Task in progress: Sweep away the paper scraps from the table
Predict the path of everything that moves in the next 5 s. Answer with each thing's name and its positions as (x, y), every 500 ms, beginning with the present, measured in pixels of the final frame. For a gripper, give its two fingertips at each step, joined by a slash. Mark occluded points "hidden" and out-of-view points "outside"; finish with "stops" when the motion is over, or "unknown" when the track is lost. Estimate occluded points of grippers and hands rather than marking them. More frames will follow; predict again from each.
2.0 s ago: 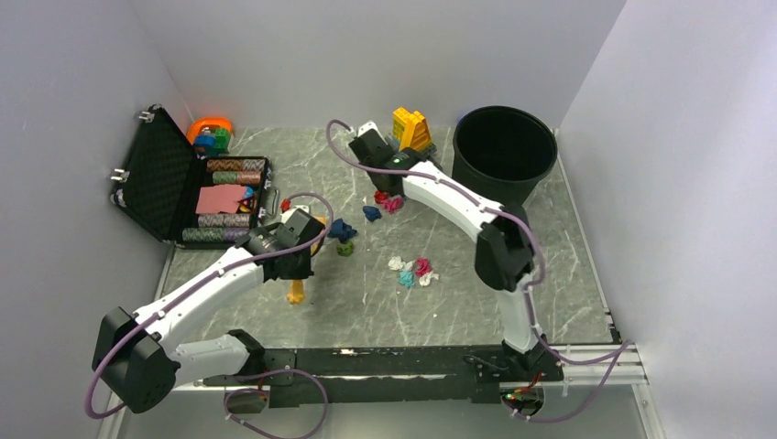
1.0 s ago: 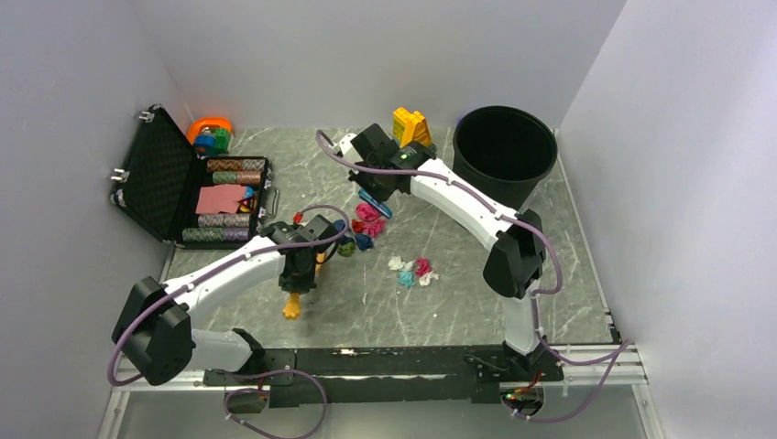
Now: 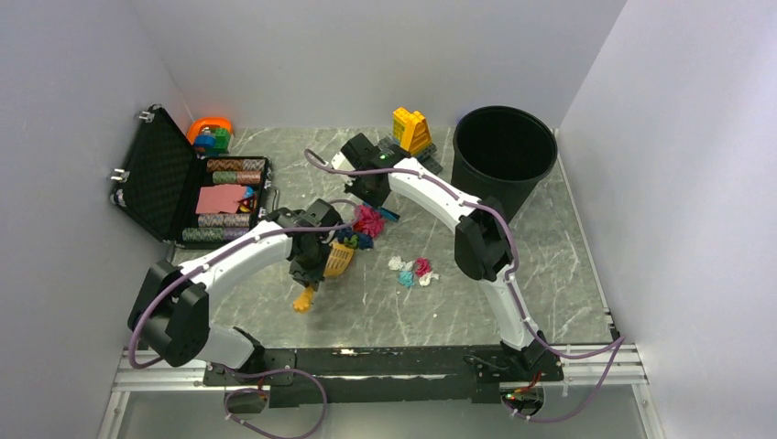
orange slotted scoop: (330, 267) (336, 266) (346, 264) (371, 240) (412, 178) (476, 148) (504, 146) (502, 147) (502, 147) (437, 113) (285, 165)
blue hand brush: (382, 209) (366, 231) (382, 219) (432, 183) (507, 154) (551, 142) (563, 142) (572, 144) (560, 143) (511, 145) (366, 209)
red paper scrap: (356, 228) (341, 246) hidden (302, 276) stops
pink paper scrap: (367, 216) (350, 245) (355, 249) (382, 223) (424, 163) (488, 130) hidden hidden hidden hidden hidden
pink paper scrap: (371, 226) (371, 252) (382, 260) stops
dark blue paper scrap: (364, 241) (369, 261) (373, 275) (369, 283) stops
dark blue paper scrap: (345, 235) hidden hidden hidden hidden (472, 136) hidden hidden hidden hidden hidden
green paper scrap: (350, 243) (346, 258) (353, 260) (378, 236) (419, 178) (480, 145) (502, 138) (497, 137) hidden hidden hidden
robot's left gripper: (313, 287)/(315, 288) (318, 285)/(320, 286) (329, 282)/(331, 283) (342, 264)/(344, 265) (382, 202)/(385, 203) (456, 174)/(458, 175) (494, 173)/(496, 172) (492, 171)/(492, 169) (491, 174)/(492, 172) (428, 148)/(430, 148) (277, 203)/(281, 203)
robot's right gripper: (375, 207)/(375, 206) (359, 225)/(359, 224) (374, 217)/(375, 216) (446, 170)/(448, 169) (516, 157)/(518, 157) (566, 157)/(567, 158) (580, 163)/(582, 163) (582, 164)/(584, 165) (575, 163)/(577, 164) (529, 159)/(531, 159) (378, 215)/(379, 214)

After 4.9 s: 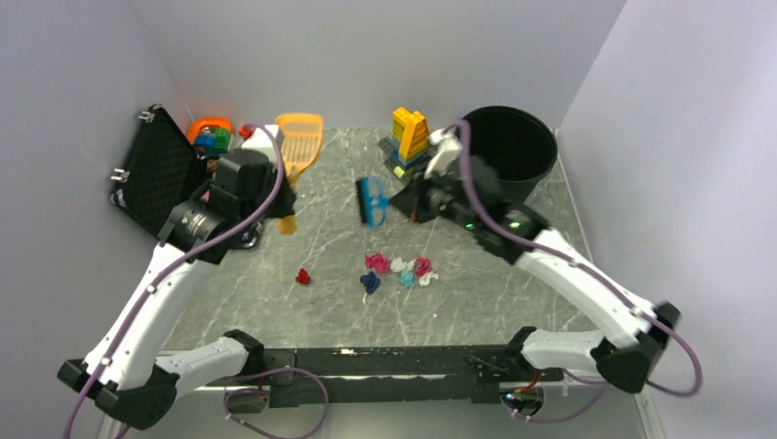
orange slotted scoop: (295, 160) (209, 206) (203, 211) (267, 218) (318, 231) (345, 272) (352, 313) (358, 310) (365, 298) (365, 296) (377, 283)
blue hand brush: (375, 201) (299, 267) (311, 274) (391, 278) (403, 251) (451, 257) (460, 263) (441, 262) (420, 261) (405, 266) (410, 255)
red paper scrap: (302, 276) (302, 276) (319, 275) (397, 275) (396, 272) (396, 272) (396, 272) (396, 272) hidden hidden hidden
pink paper scrap: (378, 262) (378, 262) (379, 266) hidden (412, 262) (408, 260) (407, 260) (405, 260) (407, 262) hidden hidden
pink paper scrap: (422, 267) hidden (421, 269) (428, 267) (440, 261) (442, 260) (441, 260) (432, 260) (415, 266) hidden (403, 256)
dark blue paper scrap: (369, 283) (369, 283) (369, 283) (395, 291) (395, 288) (395, 287) (395, 287) (395, 287) (397, 284) (385, 289) (392, 275)
white paper scrap: (402, 266) hidden hidden hidden (427, 261) (429, 258) (428, 258) (422, 258) hidden hidden hidden
robot's left gripper: (291, 194)/(294, 194) (224, 241)/(227, 241) (222, 246)/(225, 245) (261, 245)/(264, 245) (302, 254)/(304, 255) (321, 294)/(323, 296) (325, 326)/(327, 328) (331, 321)/(333, 323) (340, 307)/(341, 309) (339, 303)/(341, 305) (348, 294)/(350, 296)
robot's right gripper: (391, 200)/(392, 200) (314, 260)/(315, 260) (320, 266)/(322, 266) (393, 260)/(395, 260) (408, 244)/(409, 244) (458, 244)/(460, 244) (459, 253)/(460, 252) (439, 250)/(441, 249) (414, 255)/(415, 254) (397, 256)/(398, 255) (411, 248)/(412, 247)

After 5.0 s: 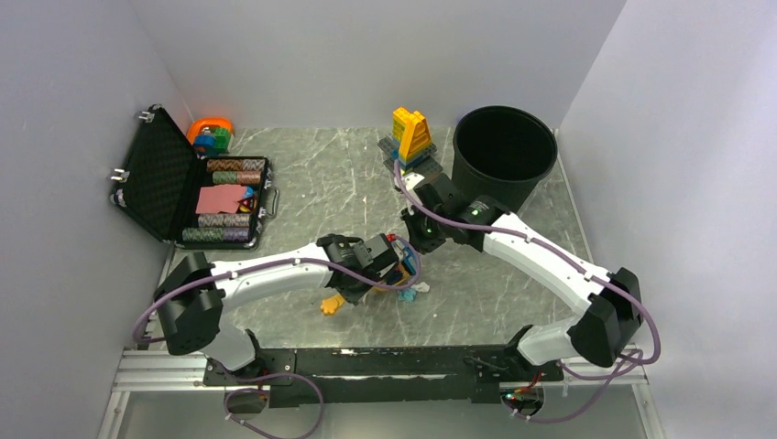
orange slotted scoop: (378, 281) (383, 273) (395, 256) (412, 229) (465, 186) (495, 150) (500, 149) (494, 141) (430, 157) (314, 195) (270, 214)
blue hand brush: (410, 253) (421, 244) (443, 230) (482, 212) (477, 239) (475, 244) (472, 244) (469, 245) (444, 242) (400, 237) (366, 254)
red paper scrap: hidden hidden hidden hidden hidden (492, 131) (495, 146) hidden hidden (488, 172) (488, 172)
pink paper scrap: (403, 256) (408, 254) (416, 241) (431, 215) (482, 171) (495, 122) hidden hidden hidden hidden hidden
dark blue paper scrap: (393, 274) (399, 268) (409, 252) (425, 227) (473, 188) hidden hidden hidden hidden hidden hidden
white paper scrap: hidden hidden hidden hidden (483, 159) (490, 130) hidden hidden hidden hidden hidden
robot's left gripper: (349, 293)/(351, 295) (357, 285)/(359, 287) (365, 276)/(367, 278) (383, 249)/(385, 251) (426, 208)/(428, 210) (476, 175)/(478, 175) (491, 183)/(492, 181) (494, 173)/(495, 171) (406, 160)/(407, 160) (287, 230)/(290, 231) (264, 243)/(267, 243)
robot's right gripper: (413, 246)/(414, 245) (428, 237)/(429, 236) (452, 220)/(454, 220) (489, 212)/(490, 212) (485, 248)/(486, 248) (488, 248)/(489, 248) (485, 247)/(486, 247) (485, 247)/(486, 247) (464, 242)/(465, 242) (425, 234)/(426, 234) (371, 246)/(373, 247)

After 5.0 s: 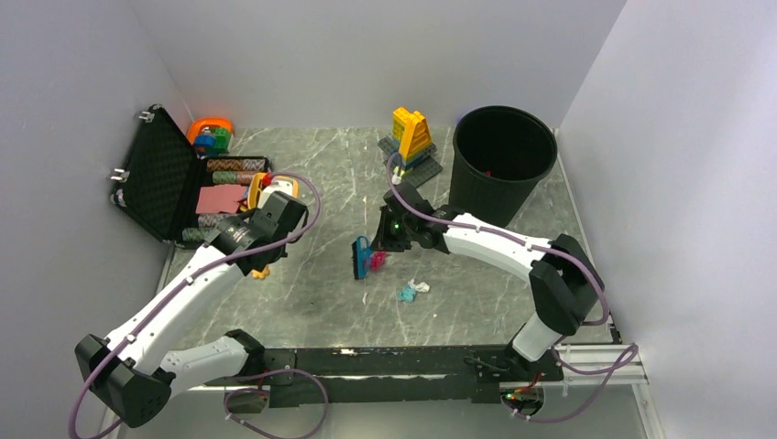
orange slotted scoop: (268, 215) (288, 225) (325, 245) (335, 280) (337, 295) (345, 313) (353, 322) (359, 316) (362, 310) (361, 300) (382, 265)
blue hand brush: (363, 256) (401, 262) (434, 262) (433, 282) (412, 264) (421, 249) (419, 246) (403, 254) (391, 258) (403, 238) (442, 222)
pink paper scrap: (378, 260) (406, 266) (397, 264) (397, 264) (395, 262) (395, 261) (394, 261) (393, 262) hidden hidden hidden
white paper scrap: (419, 286) (419, 286) (419, 286) (415, 285) (394, 277) (392, 275) (391, 275) (392, 275) hidden hidden hidden
robot's left gripper: (264, 244)/(267, 244) (278, 251)/(280, 252) (306, 269)/(308, 270) (311, 296)/(313, 297) (313, 310)/(315, 311) (319, 329)/(321, 331) (329, 336)/(331, 337) (335, 332)/(337, 334) (340, 326)/(342, 327) (340, 318)/(342, 319) (354, 286)/(356, 287)
robot's right gripper: (374, 247)/(375, 247) (410, 253)/(411, 253) (441, 255)/(443, 255) (435, 272)/(437, 272) (417, 253)/(418, 253) (428, 240)/(430, 240) (414, 237)/(415, 236) (397, 250)/(398, 249) (384, 259)/(385, 258) (400, 241)/(401, 240) (449, 214)/(451, 213)

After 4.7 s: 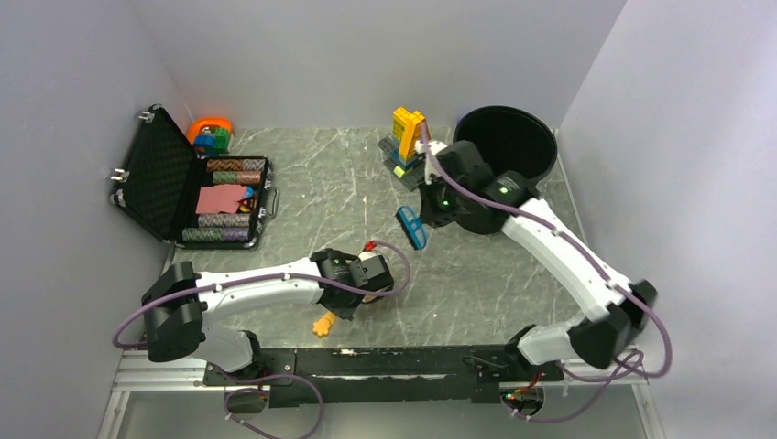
orange slotted scoop: (359, 293) (403, 239) (452, 192) (494, 158) (491, 149) (488, 145) (490, 142) (494, 148) (497, 155) (477, 131) (367, 175)
blue hand brush: (414, 227) (469, 217) (546, 201) (578, 196) (573, 197) (566, 198) (559, 197) (556, 195) (557, 195) (541, 193) (464, 202)
pink paper scrap: hidden hidden (469, 173) (489, 146) (486, 135) hidden hidden hidden hidden hidden hidden
white paper scrap: hidden hidden (470, 186) (499, 155) hidden hidden hidden hidden hidden hidden hidden
light blue paper scrap: hidden hidden (471, 187) (508, 143) (479, 141) hidden hidden hidden hidden hidden hidden
robot's left gripper: (338, 309)/(340, 310) (378, 254)/(381, 256) (425, 213)/(427, 215) (478, 186)/(480, 187) (475, 171)/(476, 169) (481, 167)/(482, 165) (478, 179)/(478, 177) (476, 186)/(476, 184) (485, 182)/(486, 180) (473, 164)/(474, 164) (338, 193)/(341, 193)
robot's right gripper: (422, 219)/(424, 218) (470, 225)/(472, 225) (567, 213)/(568, 213) (596, 215)/(598, 216) (586, 215)/(587, 215) (578, 216)/(579, 217) (574, 214)/(575, 215) (566, 211)/(568, 211) (570, 211)/(571, 212) (565, 210)/(567, 210) (472, 207)/(474, 207)

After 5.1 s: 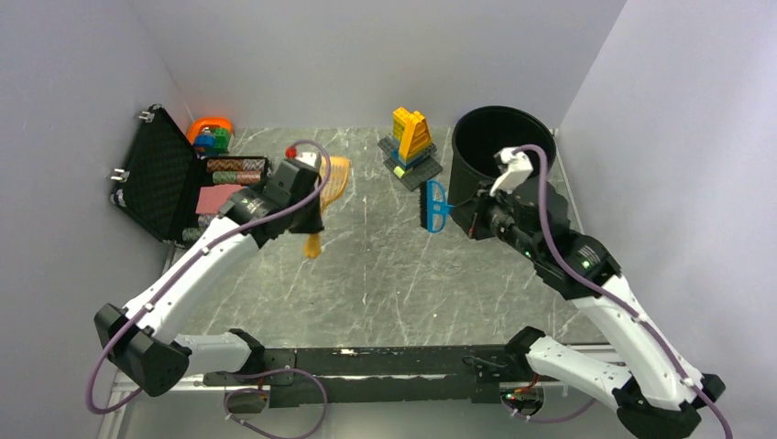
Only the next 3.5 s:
orange slotted scoop: (327, 195) (310, 224) (313, 228) stops
blue hand brush: (436, 206) (406, 233) (407, 220) (390, 228) stops
robot's left gripper: (317, 224)/(320, 224) (304, 246)/(306, 246) (307, 250)/(310, 249) (312, 245)/(314, 245) (309, 245)/(320, 244) (297, 241)/(330, 239) (272, 246)/(304, 242) (275, 257)/(307, 252)
robot's right gripper: (453, 209)/(454, 209) (417, 235)/(418, 234) (415, 220)/(416, 220) (401, 211)/(425, 224) (433, 208)/(460, 221) (439, 221)/(471, 224) (472, 231)/(505, 231) (472, 236)/(506, 238)

